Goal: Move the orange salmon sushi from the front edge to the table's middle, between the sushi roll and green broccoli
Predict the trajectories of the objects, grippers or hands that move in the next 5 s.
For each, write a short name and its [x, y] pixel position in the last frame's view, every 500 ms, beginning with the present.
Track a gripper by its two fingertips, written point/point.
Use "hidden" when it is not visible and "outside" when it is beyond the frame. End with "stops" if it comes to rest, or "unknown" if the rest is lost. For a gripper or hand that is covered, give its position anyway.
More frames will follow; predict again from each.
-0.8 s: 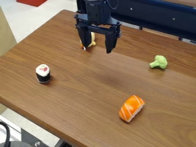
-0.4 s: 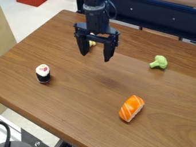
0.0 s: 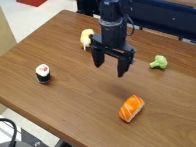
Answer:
orange salmon sushi: [132, 108] [132, 108] [132, 108] [132, 108] [132, 108] [131, 107] [129, 105] [119, 91] [107, 65] [97, 47] [94, 55]
black robot gripper: [98, 67]/[120, 77] [114, 80]/[135, 92] [118, 93]/[139, 108] [115, 106]/[135, 123] [114, 109]/[134, 127] [117, 109]/[134, 123] [118, 108]/[133, 119] [109, 94]/[124, 103] [97, 70]/[113, 77] [87, 52]/[104, 58] [86, 60]/[100, 65]

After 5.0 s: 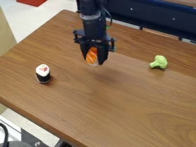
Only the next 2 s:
orange salmon sushi: [94, 55] [97, 65] [99, 71] stops
black robot gripper: [86, 60]/[100, 65] [88, 68]/[104, 73] [88, 72]/[108, 79] [89, 62]/[110, 69] [89, 57]/[111, 63]

